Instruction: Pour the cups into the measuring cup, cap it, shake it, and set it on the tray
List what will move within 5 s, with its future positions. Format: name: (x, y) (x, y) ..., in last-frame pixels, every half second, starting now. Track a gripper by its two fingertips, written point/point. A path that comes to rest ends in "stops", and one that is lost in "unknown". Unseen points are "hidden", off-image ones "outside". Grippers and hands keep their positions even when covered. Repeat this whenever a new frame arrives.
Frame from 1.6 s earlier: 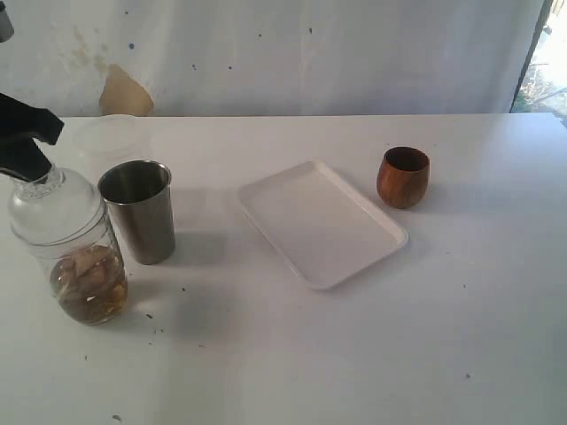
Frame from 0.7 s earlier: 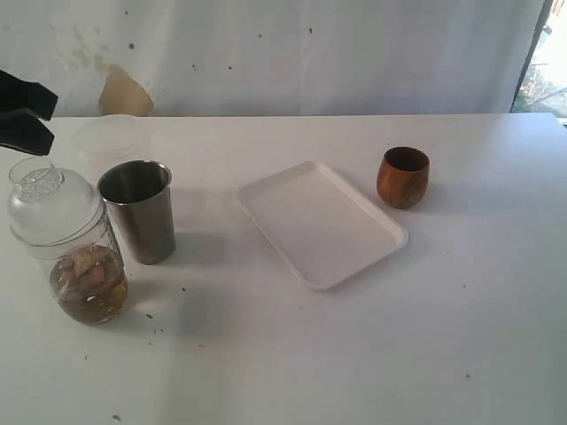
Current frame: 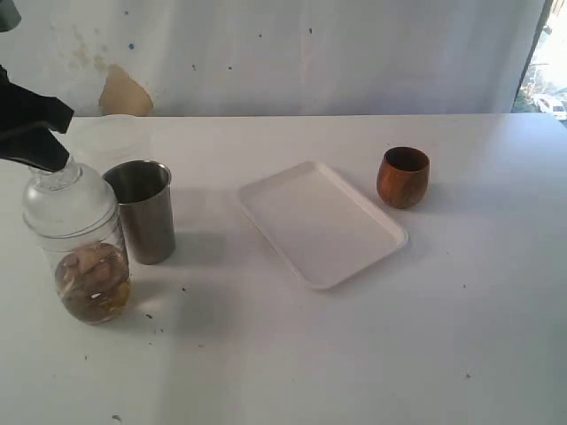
clear plastic shaker with domed lid: (77, 243) (78, 244) (80, 246) (81, 245) (88, 246) (87, 243) (93, 246) stops
robot's left gripper: (75, 165)/(75, 165) (48, 140)/(68, 143) (20, 151)/(78, 173) (47, 177)/(90, 196) (54, 177)/(85, 192) (48, 172)/(80, 187) (59, 187)/(90, 199) (55, 185)/(94, 202) (41, 133)/(53, 138) outside (72, 143)/(73, 143)

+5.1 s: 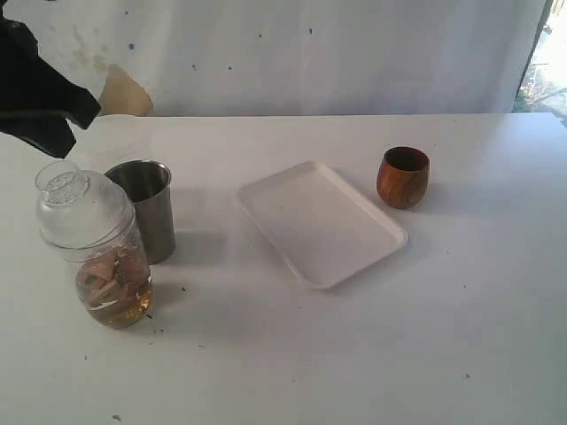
robot's left gripper: (72, 154)/(72, 154) (84, 172)/(84, 172) (86, 174)/(86, 174) (90, 195)/(90, 195) (60, 109)/(87, 118) outside/(71, 33) outside/(83, 168) outside/(84, 161) (26, 224)/(109, 253) (59, 261)/(138, 291) (78, 266)/(155, 295)

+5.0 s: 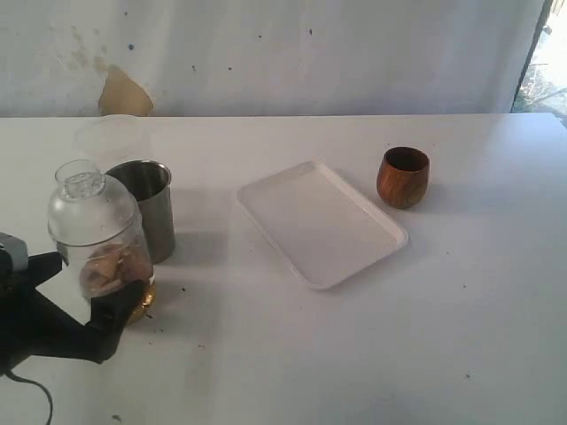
clear plastic shaker with domed lid: (102, 243) (118, 237) (125, 234) (126, 231) (127, 225) (129, 216) (135, 188) (127, 175) (90, 153) (17, 126) (34, 120)
robot's left gripper: (78, 267)/(155, 296) (108, 235)/(183, 260) (124, 226)/(197, 249) (126, 223)/(199, 244) (134, 220)/(195, 236) (131, 196)/(194, 213) (141, 165)/(203, 188) (132, 147)/(195, 174) (86, 134)/(155, 160) outside/(65, 126) (25, 83)/(86, 130)

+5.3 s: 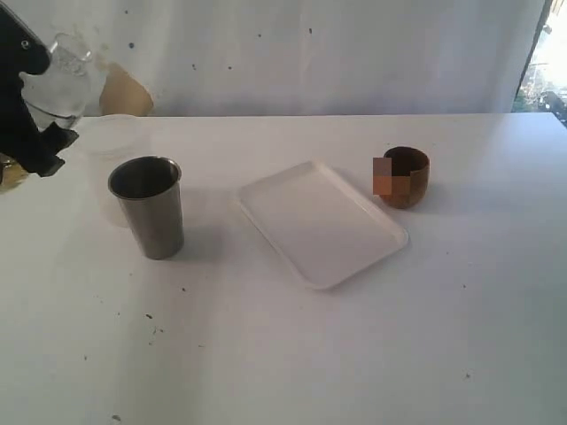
clear plastic shaker with domed lid: (38, 115) (43, 123) (26, 137) (11, 101) (18, 87) (29, 81) (28, 80) (27, 79) (25, 77) (22, 73) (19, 67)
robot's left gripper: (33, 81)/(86, 135) (51, 96)/(94, 148) (30, 94)/(66, 147) (28, 62)/(62, 119) (24, 51)/(51, 112) (49, 37)/(70, 101) (51, 29)/(64, 95) (57, 42)/(64, 106) (59, 36)/(59, 100) (54, 35)/(48, 98) (51, 30)/(39, 92)

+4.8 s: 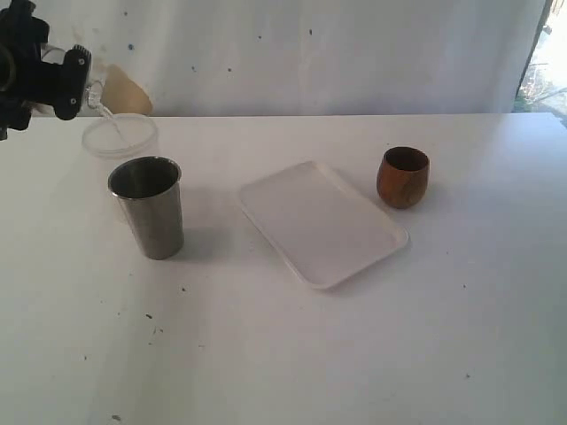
clear plastic shaker with domed lid: (20, 69) (17, 64) (19, 60) (20, 58) (24, 56) (33, 55) (45, 56) (48, 57) (55, 56) (31, 52) (28, 52)
robot's left gripper: (52, 31)/(42, 94) (44, 27)/(27, 88) (46, 23)/(24, 83) (46, 20)/(22, 78) (46, 18)/(21, 76) (67, 19)/(41, 76) (85, 20)/(57, 76) (92, 21)/(65, 76) (109, 24)/(81, 78) (68, 16)/(36, 70) (62, 15)/(27, 68)

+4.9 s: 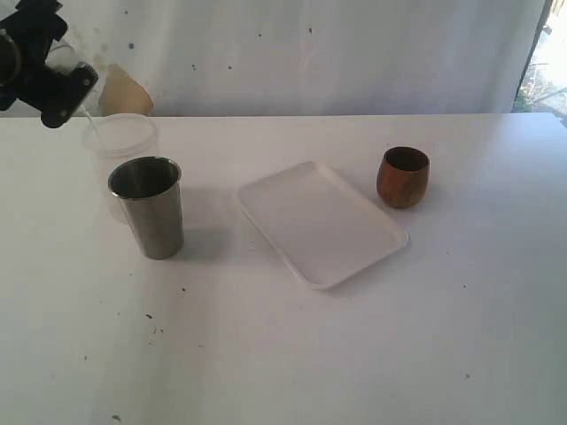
clear plastic shaker with domed lid: (26, 51) (35, 52) (44, 53) (49, 52) (50, 52) (51, 52) (52, 52) (59, 54) (58, 55) (54, 54) (50, 53)
robot's left gripper: (62, 15)/(27, 68) (73, 17)/(38, 69) (84, 19)/(46, 68) (80, 17)/(39, 65) (86, 18)/(43, 64) (86, 18)/(43, 64) (90, 18)/(49, 65) (100, 20)/(61, 68) (99, 20)/(56, 66) (102, 21)/(62, 68) (85, 18)/(41, 64)

